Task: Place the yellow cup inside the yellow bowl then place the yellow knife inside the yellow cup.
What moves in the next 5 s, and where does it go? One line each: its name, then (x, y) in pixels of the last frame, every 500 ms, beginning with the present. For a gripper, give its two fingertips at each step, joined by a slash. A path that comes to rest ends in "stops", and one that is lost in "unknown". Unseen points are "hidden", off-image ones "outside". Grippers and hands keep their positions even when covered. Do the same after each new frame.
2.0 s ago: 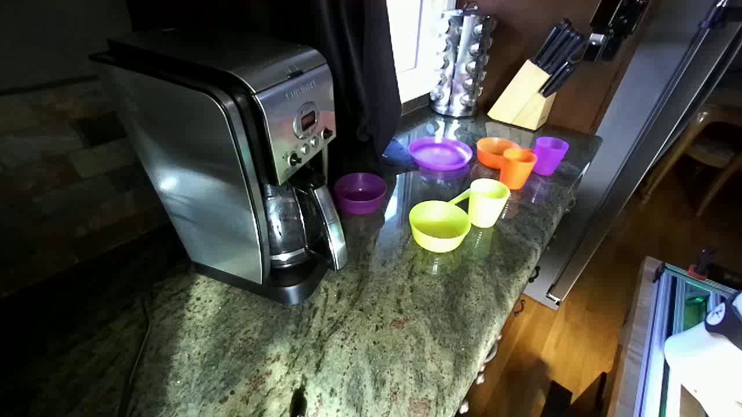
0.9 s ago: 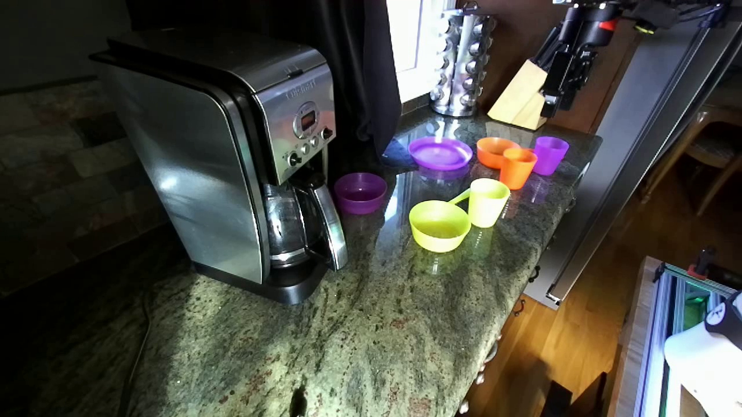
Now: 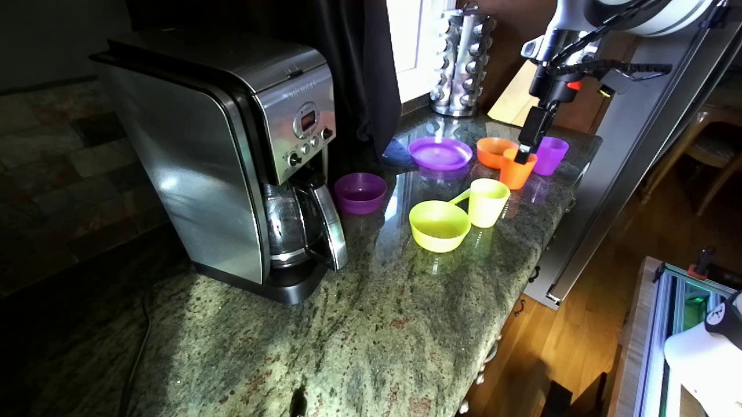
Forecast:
yellow cup: (488, 203) (488, 203) (488, 203) (489, 202) (492, 201) (489, 196) (479, 185) (465, 194) (449, 207) (446, 211) (444, 214)
gripper: (530, 153)/(521, 163) (524, 160)/(514, 171) (513, 171)/(503, 182) (506, 184)/(500, 190) (498, 187)/(497, 188) (497, 183)/(497, 183) (486, 170)/(486, 171) (472, 178)/(471, 179) (456, 190)/(455, 191) (450, 196)/(446, 202) (455, 167)/(440, 178)

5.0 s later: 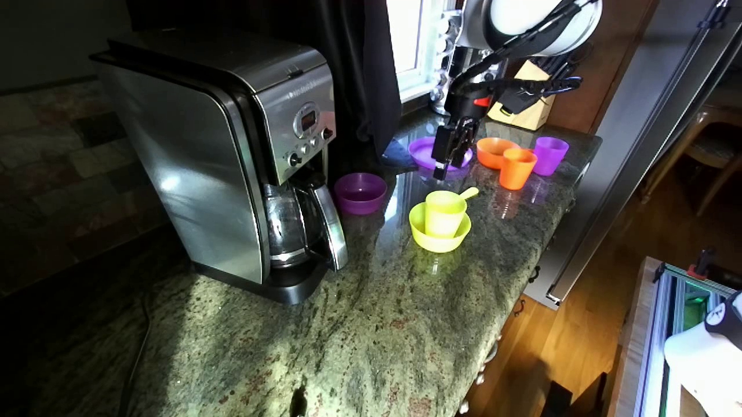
yellow plastic knife: (456, 200) (456, 200) (456, 200) (456, 200) (456, 200) (456, 200) (456, 200) (457, 200) (458, 199) (456, 189) (452, 176)
gripper: (455, 167)/(440, 178) (473, 155)/(446, 159) (480, 164)/(446, 161) (480, 176)/(444, 171) (481, 186)/(445, 180) (482, 192)/(446, 186) (477, 195)/(449, 191) (472, 197)/(457, 195) (466, 196)/(458, 195) (460, 179)/(453, 178) (460, 152)/(452, 151)

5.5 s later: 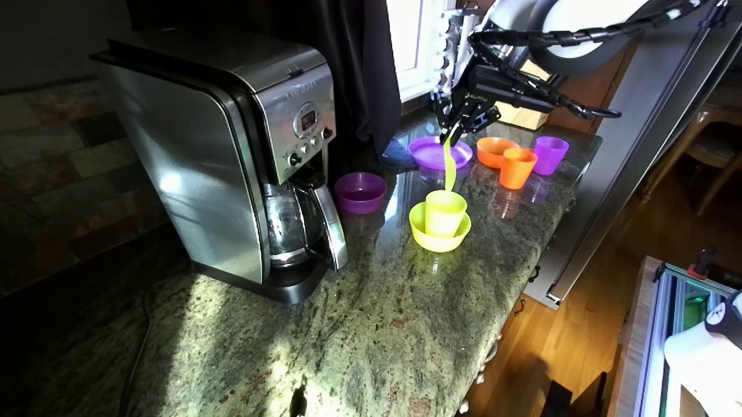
yellow plastic knife: (449, 161) (443, 165) (441, 168) (442, 169) (441, 171) (439, 175) (439, 183) (439, 188) stops
gripper: (450, 144)/(442, 143) (441, 149)/(433, 148) (440, 154)/(433, 154) (441, 156)/(434, 157) (440, 160)/(433, 161) (439, 165)/(432, 166) (441, 169)/(433, 171) (451, 168)/(425, 174) (460, 182)/(427, 192) (465, 175)/(431, 182) (492, 155)/(456, 163)

